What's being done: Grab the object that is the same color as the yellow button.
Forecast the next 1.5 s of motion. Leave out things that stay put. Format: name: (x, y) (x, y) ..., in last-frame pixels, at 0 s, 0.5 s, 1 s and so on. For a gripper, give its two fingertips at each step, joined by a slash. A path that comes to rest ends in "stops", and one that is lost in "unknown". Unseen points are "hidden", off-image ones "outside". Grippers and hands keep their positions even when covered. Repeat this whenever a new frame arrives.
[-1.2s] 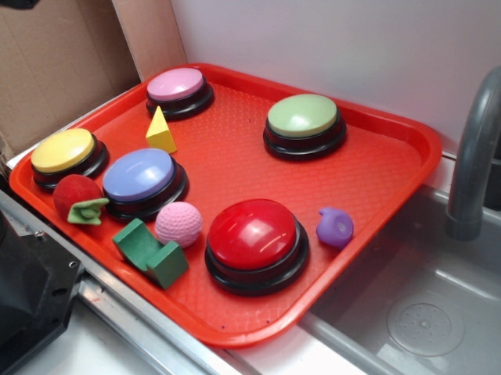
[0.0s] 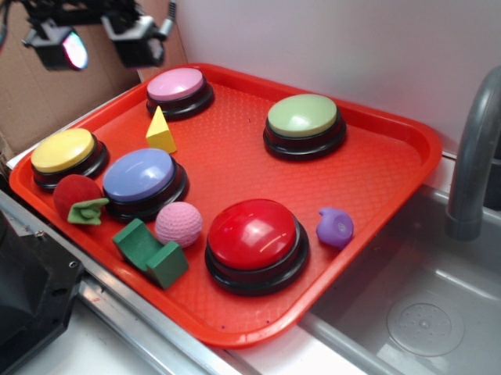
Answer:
robot's right gripper: (88, 76)/(149, 72) (128, 111)/(185, 104) (139, 138)/(191, 130) (150, 148)/(182, 142)

